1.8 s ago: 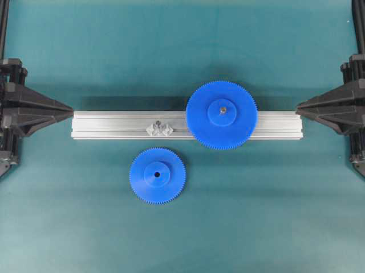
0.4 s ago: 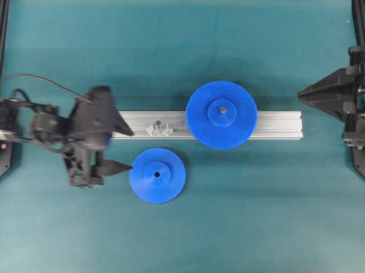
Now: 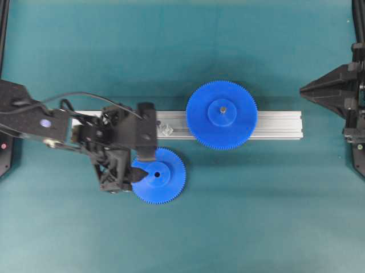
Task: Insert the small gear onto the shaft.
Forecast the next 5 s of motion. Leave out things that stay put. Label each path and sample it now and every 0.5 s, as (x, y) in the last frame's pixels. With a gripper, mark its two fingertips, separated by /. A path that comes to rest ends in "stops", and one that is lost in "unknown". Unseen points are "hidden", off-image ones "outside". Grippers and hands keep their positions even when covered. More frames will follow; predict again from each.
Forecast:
small blue gear: (157, 175) (157, 175) (157, 175) (157, 175) (157, 175) (157, 175) (157, 175) (153, 174) (155, 153) (158, 134) (159, 128)
robot's left gripper: (151, 142)/(151, 179) (157, 151)/(156, 187) (163, 153)/(162, 189) (163, 157)/(162, 193) (165, 159)/(164, 194) (164, 160)/(163, 193) (157, 163)/(156, 191) (157, 160)/(156, 189) (163, 142)/(162, 173) (164, 112)/(163, 144) (166, 109)/(165, 140)
robot's right gripper: (302, 98)/(303, 86) (302, 99)/(304, 86) (302, 100)/(303, 87) (302, 101)/(303, 89) (302, 101)/(304, 88) (305, 102)/(306, 90) (305, 102)/(306, 90) (306, 103)/(308, 91) stops

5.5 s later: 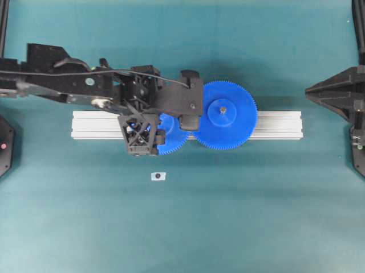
small blue gear: (161, 126) (162, 125) (160, 124) (158, 120) (155, 115) (158, 120) (161, 123) stops
robot's left gripper: (170, 110)/(169, 140) (170, 109)/(169, 139) (160, 102)/(158, 132) (160, 102)/(159, 131) (161, 98)/(160, 128) (167, 105)/(166, 135) (170, 106)/(169, 137) (161, 103)/(160, 133) (158, 102)/(157, 132) (161, 98)/(159, 130) (167, 98)/(165, 133)

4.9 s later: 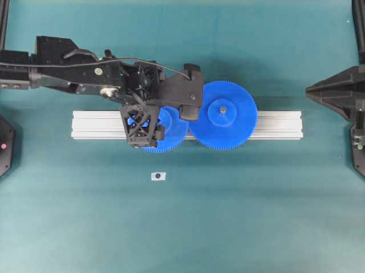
robot's left gripper: (166, 99)/(164, 134) (171, 88)/(170, 125) (152, 87)/(151, 126) (123, 91)/(123, 133) (113, 95)/(112, 137) (114, 97)/(113, 139) stops
robot's right gripper: (308, 98)/(310, 86) (308, 98)/(310, 87) (308, 98)/(310, 86) (309, 99)/(310, 87) (309, 101)/(310, 89) (308, 104)/(309, 92) stops

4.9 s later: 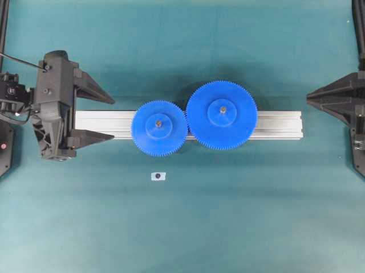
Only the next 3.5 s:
robot's left gripper: (116, 100)/(115, 140) (115, 100)/(115, 140) (115, 100)/(115, 140) (115, 100)/(115, 140) (114, 102)/(114, 142) (114, 103)/(114, 143) (115, 105)/(114, 145) (114, 107)/(113, 146)

